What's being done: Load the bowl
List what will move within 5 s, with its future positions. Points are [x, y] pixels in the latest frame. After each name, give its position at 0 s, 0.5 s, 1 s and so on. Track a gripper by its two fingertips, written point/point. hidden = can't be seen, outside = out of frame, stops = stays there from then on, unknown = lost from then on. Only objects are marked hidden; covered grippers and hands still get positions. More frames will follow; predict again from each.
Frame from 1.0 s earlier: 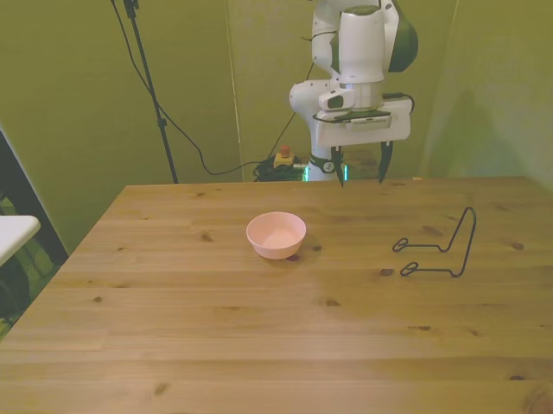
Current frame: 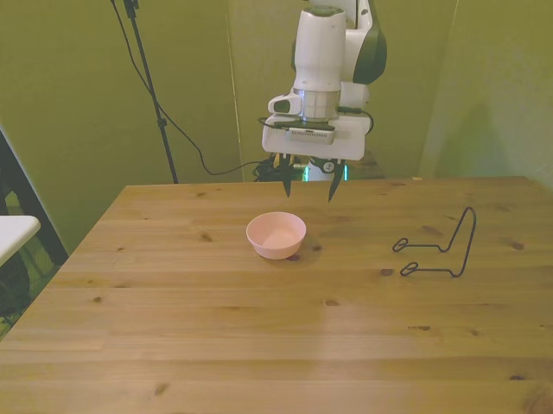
pink bowl: [276, 235] [276, 235] [276, 235] [274, 235] [270, 235] [271, 233] [302, 215] [363, 209] [413, 217] [436, 223] [439, 229]
gripper: [291, 191]/[328, 195] [281, 224]/[318, 231] [283, 238]/[318, 246] [283, 241]/[309, 247] [287, 242]/[299, 245] [294, 240]/[294, 240] [333, 207]/[333, 207] [393, 198]/[393, 198] [445, 202]/[445, 202] [458, 204]/[458, 204] [456, 207]/[456, 207]

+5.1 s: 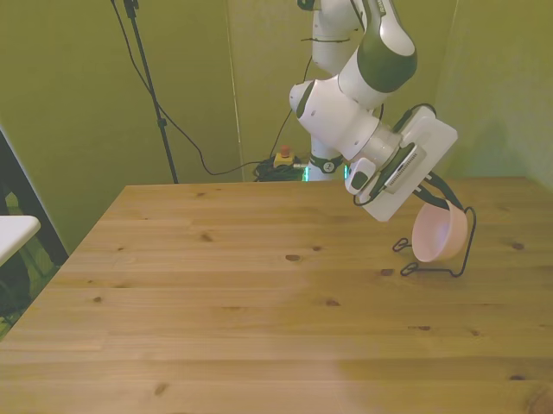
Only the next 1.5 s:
gripper: [456, 208]/[456, 208] [449, 211]/[449, 211] [453, 212]/[455, 211] [444, 214]/[459, 200]

